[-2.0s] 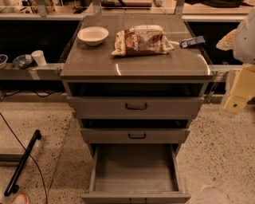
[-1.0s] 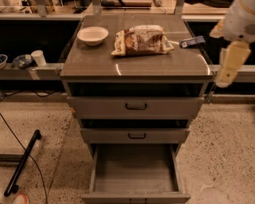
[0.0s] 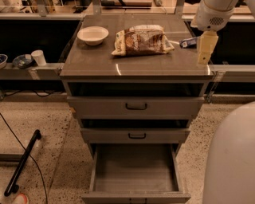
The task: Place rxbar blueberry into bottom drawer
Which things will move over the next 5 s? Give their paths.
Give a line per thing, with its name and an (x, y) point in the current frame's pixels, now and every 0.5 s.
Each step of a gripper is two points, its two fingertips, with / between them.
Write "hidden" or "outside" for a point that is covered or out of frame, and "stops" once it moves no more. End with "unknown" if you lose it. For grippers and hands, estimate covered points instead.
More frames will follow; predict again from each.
robot gripper with yellow fingers: (191, 25)/(201, 67) (193, 18)/(202, 61) (196, 10)/(203, 56) (197, 5)/(203, 52) (197, 5)/(200, 52) (197, 6)/(199, 52) (198, 6)/(199, 53) (199, 9)/(197, 51) (198, 16)/(196, 49) (196, 27)/(196, 43) (194, 27)/(194, 43)

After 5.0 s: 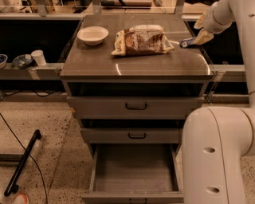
blue rxbar snack bar: (192, 42) (192, 42) (192, 42) (192, 42) (192, 42) (192, 42) (192, 41) (191, 41) (190, 40) (189, 38) (186, 34)
robot gripper with yellow fingers: (194, 27)/(194, 43) (192, 26)/(192, 47) (191, 26)/(192, 49) (192, 27)/(193, 48) (192, 27)/(193, 48) (192, 27)/(193, 47) (192, 28)/(192, 48) (191, 30)/(192, 47) (190, 36)/(191, 43) (190, 34)/(191, 41) (189, 30)/(190, 36)

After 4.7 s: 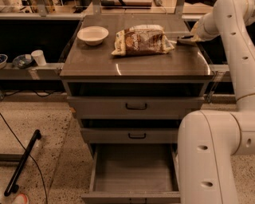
blue rxbar snack bar: (188, 38) (185, 32) (182, 26) (179, 23) (178, 28) (176, 32) (169, 40) (165, 51) (163, 60) (160, 68) (158, 75)
robot gripper with yellow fingers: (190, 34)/(191, 40) (188, 28)/(189, 34) (186, 22)/(188, 29) (182, 19)/(185, 26) (179, 24)/(182, 31) (175, 28)/(178, 36) (171, 35)/(174, 43) (169, 44)/(172, 53) (169, 54)/(172, 63) (168, 63)/(170, 70) (167, 72)/(169, 77)

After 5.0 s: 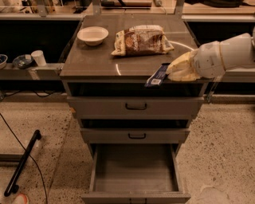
blue rxbar snack bar: (158, 75) (155, 90) (152, 105) (150, 120) (151, 130) (153, 135) (152, 139) (153, 147) (155, 161) (155, 169) (156, 168)
robot gripper with yellow fingers: (167, 72)/(169, 77) (162, 85)/(164, 90) (157, 99)/(159, 104) (154, 113)/(156, 118) (156, 124)/(158, 128) (158, 130)/(159, 134) (158, 134)/(159, 138) (158, 143)/(160, 147) (160, 158)/(161, 162) (160, 167)/(162, 171) (161, 167)/(162, 170)

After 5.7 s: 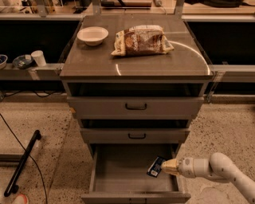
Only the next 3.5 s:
blue rxbar snack bar: (157, 167) (151, 168) (145, 169) (141, 168) (138, 169) (138, 169) (137, 172) (137, 175)
robot gripper with yellow fingers: (161, 166)/(163, 169) (155, 167)/(156, 170) (148, 168)/(150, 171) (144, 168)/(145, 171) (141, 168)/(142, 171) (141, 168)/(142, 171) (139, 167)/(143, 173) (138, 167)/(144, 176)

